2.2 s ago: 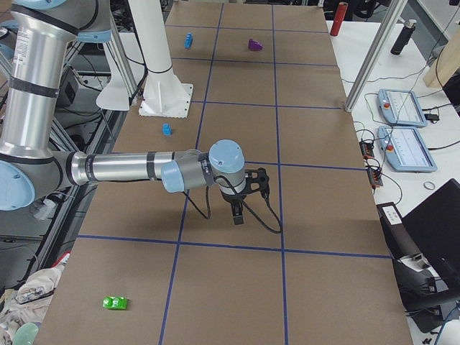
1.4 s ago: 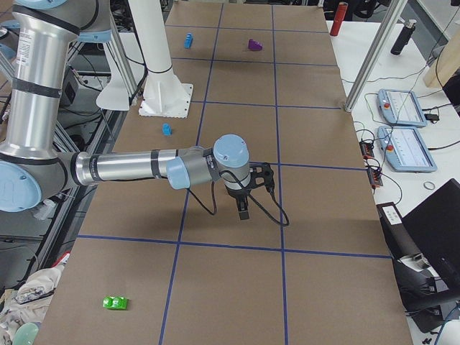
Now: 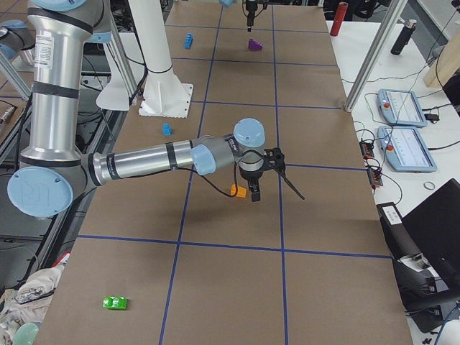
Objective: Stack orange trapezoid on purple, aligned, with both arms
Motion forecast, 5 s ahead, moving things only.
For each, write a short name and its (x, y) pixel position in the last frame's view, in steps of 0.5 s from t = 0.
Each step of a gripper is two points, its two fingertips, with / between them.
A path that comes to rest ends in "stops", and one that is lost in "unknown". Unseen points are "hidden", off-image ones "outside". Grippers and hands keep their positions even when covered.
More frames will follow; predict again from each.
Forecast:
purple trapezoid block: (254, 45) (254, 45) (255, 46) (256, 47) (257, 48) (252, 64) (247, 85) (245, 100) stops
robot's left gripper: (249, 31)/(247, 36) (249, 38)/(247, 44) (250, 44)/(249, 50) (250, 48)/(250, 50) (252, 48)/(252, 51) (249, 67)/(248, 69) (240, 89)/(240, 92) (238, 101)/(238, 105) stops

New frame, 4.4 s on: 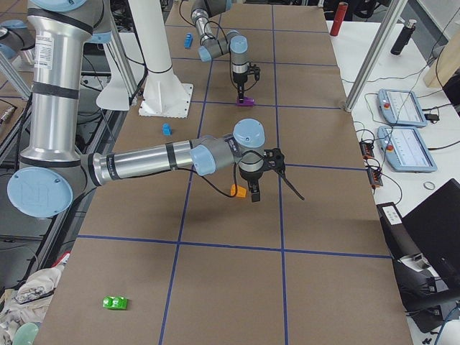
orange trapezoid block: (238, 191) (238, 191) (238, 191) (238, 191) (238, 191) (238, 191) (238, 191) (239, 189) (240, 186) (241, 183) (240, 153)
robot's left gripper: (240, 101)/(239, 105) (239, 101)/(239, 105) (239, 101)/(239, 105) (244, 94)/(243, 102) (250, 64)/(246, 73) (255, 32)/(248, 37) (256, 22)/(249, 26) (256, 22)/(249, 25) (256, 22)/(249, 26) (255, 21)/(248, 26) (252, 15)/(246, 19)
robot's right gripper: (250, 178)/(255, 199) (250, 178)/(255, 199) (250, 177)/(255, 199) (249, 177)/(254, 198) (248, 173)/(251, 194) (246, 168)/(245, 187) (240, 175)/(238, 193) (236, 182)/(234, 199) (234, 187)/(233, 197) (237, 177)/(237, 183) (247, 147)/(247, 152)

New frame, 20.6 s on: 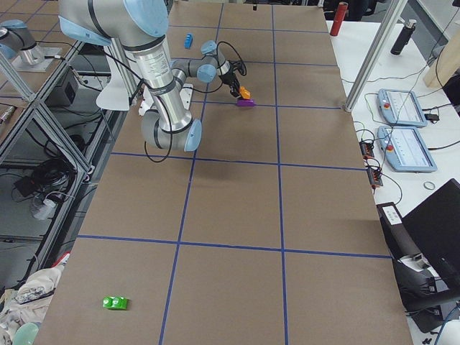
robot's left gripper: (255, 7)/(253, 14) (255, 8)/(253, 14) (255, 8)/(253, 14) (255, 8)/(253, 14) (255, 7)/(253, 14) (256, 8)/(253, 14) (256, 8)/(251, 14) (258, 1)/(252, 6) outside stops
robot's right gripper: (242, 96)/(242, 100) (241, 98)/(241, 102) (242, 98)/(242, 102) (241, 93)/(241, 102) (248, 88)/(248, 99) (261, 93)/(261, 105) (271, 120)/(275, 134) (270, 165)/(278, 183) (254, 212)/(261, 235) (243, 223)/(248, 248) (242, 223)/(247, 248)

